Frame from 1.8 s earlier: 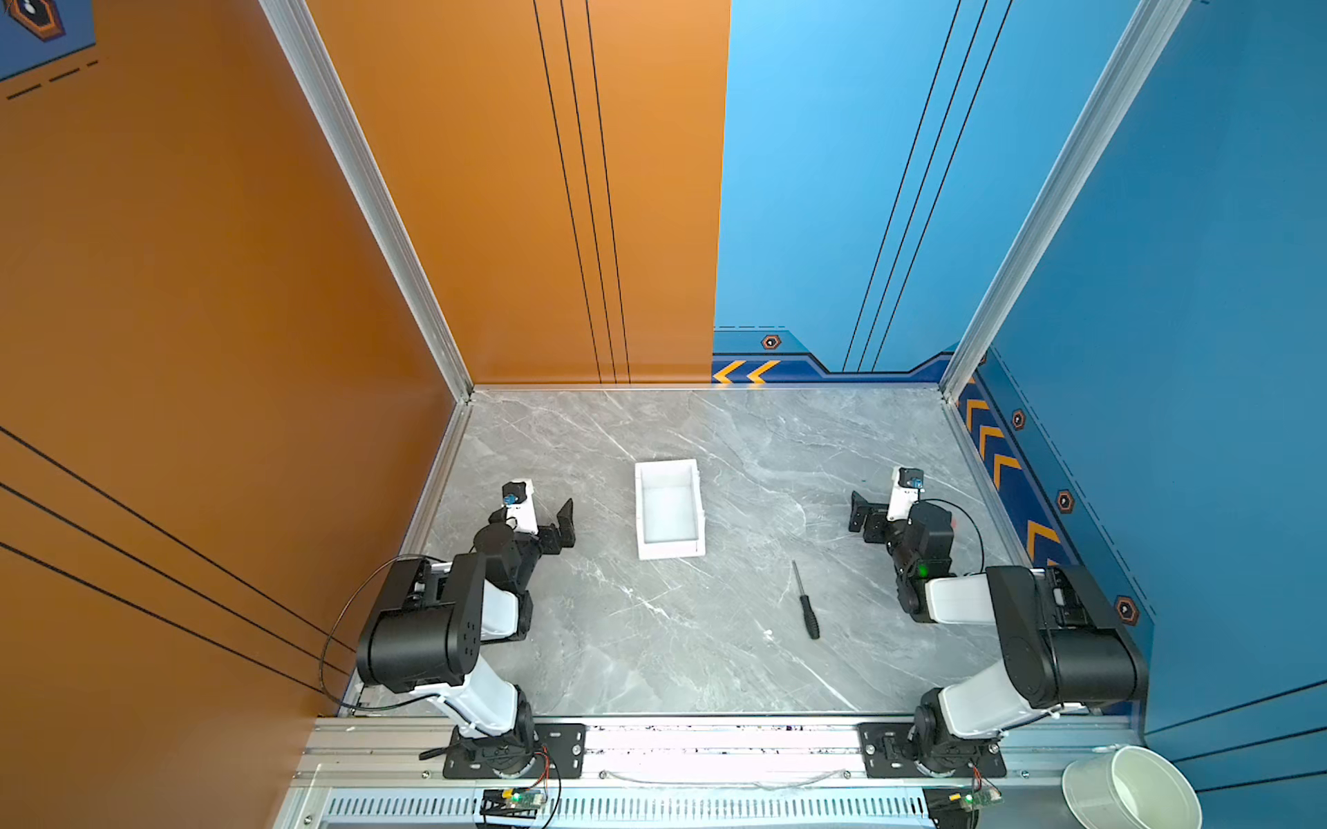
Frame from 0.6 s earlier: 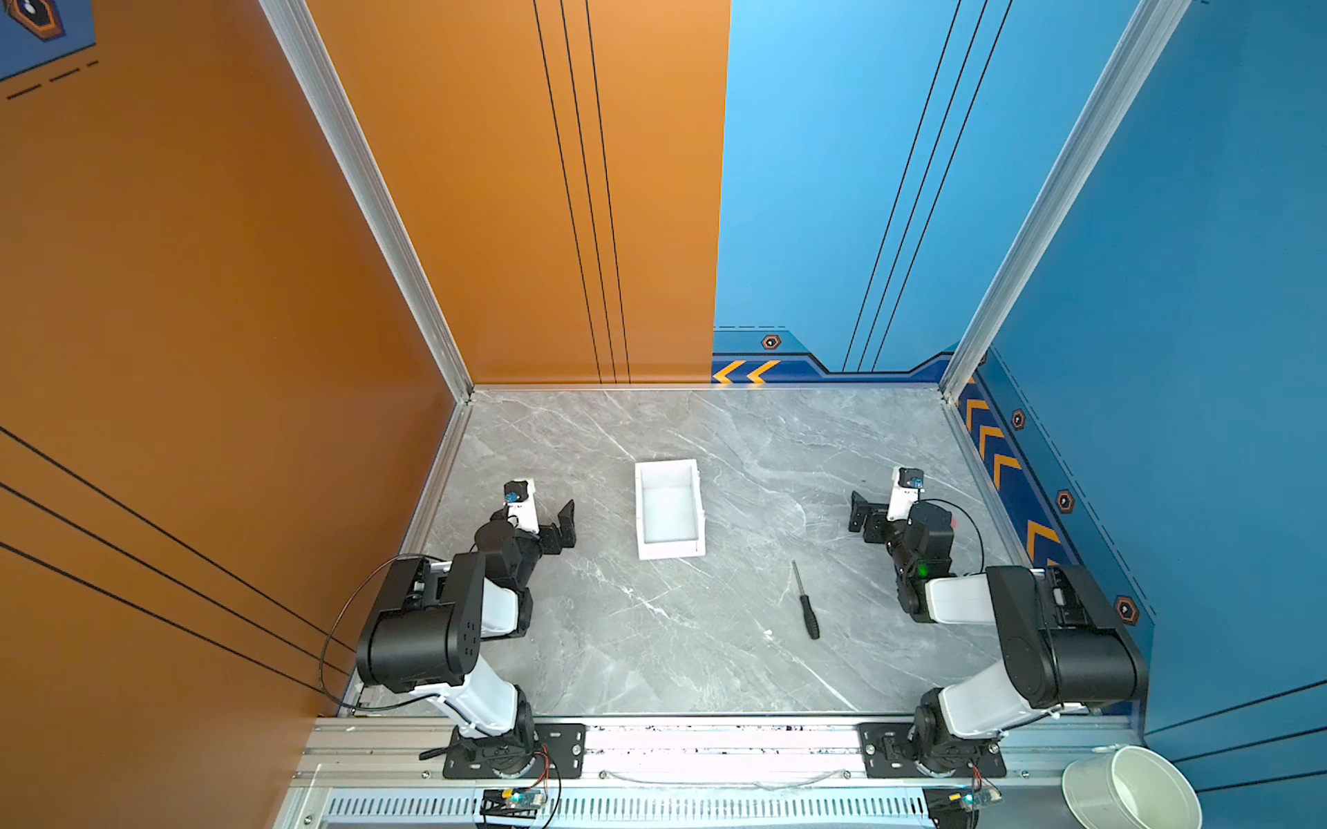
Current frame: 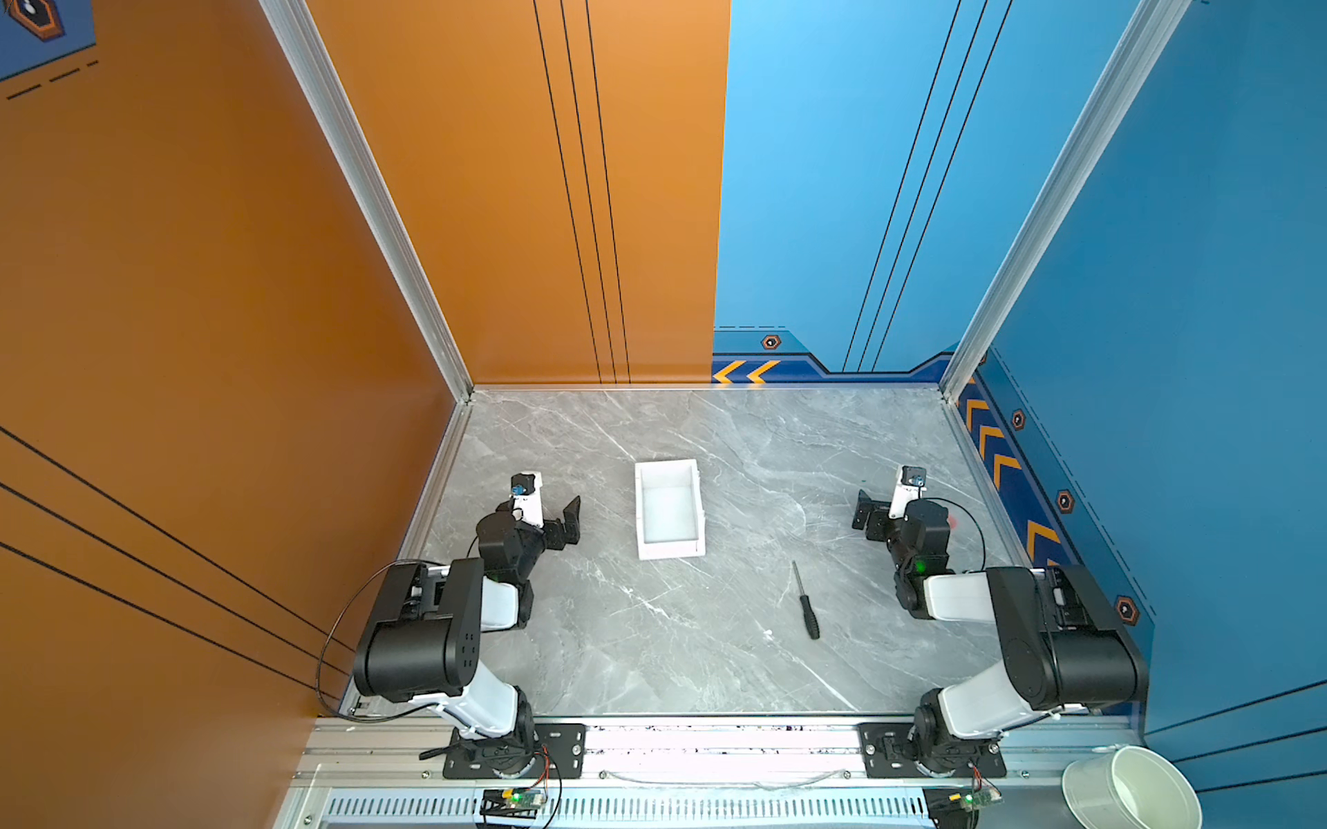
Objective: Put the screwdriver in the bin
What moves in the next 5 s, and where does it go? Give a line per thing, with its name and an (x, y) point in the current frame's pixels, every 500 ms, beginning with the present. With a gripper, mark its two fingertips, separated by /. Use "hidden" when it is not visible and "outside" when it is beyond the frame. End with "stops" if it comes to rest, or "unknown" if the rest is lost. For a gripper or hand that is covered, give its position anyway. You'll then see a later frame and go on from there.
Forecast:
left gripper: (514, 495)/(578, 495) (514, 467)/(577, 466) (525, 470)/(584, 471) (540, 485)/(594, 490) (545, 489)/(598, 495) (545, 490)/(599, 496) (545, 491)/(599, 497) (539, 497)/(593, 503) (533, 499)/(587, 506) stops
right gripper: (860, 489)/(921, 493) (834, 477)/(894, 480) (818, 527)/(872, 528) (807, 591)/(850, 591) (800, 612)/(834, 612) (797, 616)/(823, 616) (802, 616)/(817, 616) (787, 569)/(801, 569) (713, 520)/(728, 518) (678, 522)/(693, 518) (668, 524)/(683, 520)

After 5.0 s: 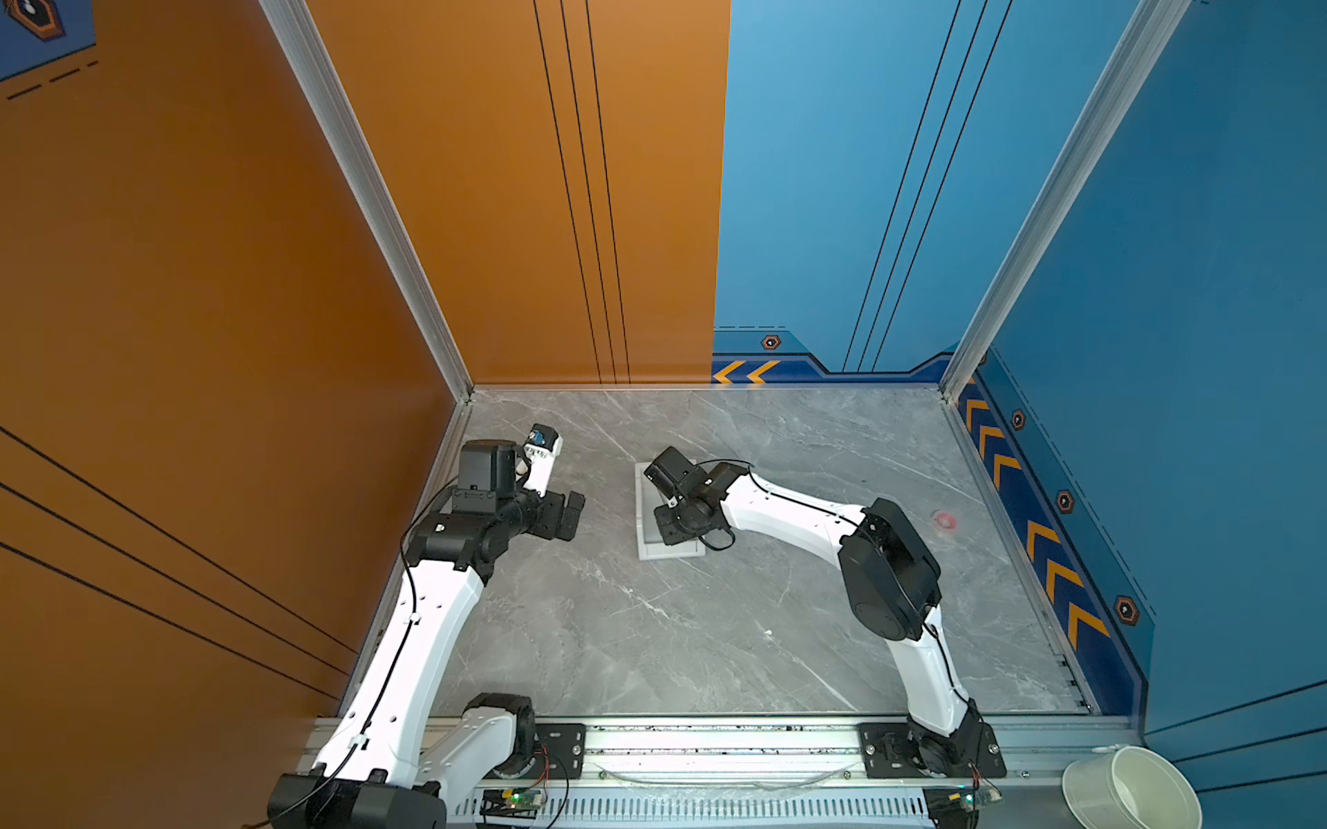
right gripper: (668, 524)/(682, 520) (663, 523)/(678, 519) (661, 522)/(676, 518) (659, 520)/(677, 515) (655, 513)/(686, 506) (665, 493)/(709, 484) (748, 477)/(802, 473) (857, 496)/(916, 503) (886, 502)/(944, 514) (877, 497)/(935, 508) (867, 493)/(925, 502)

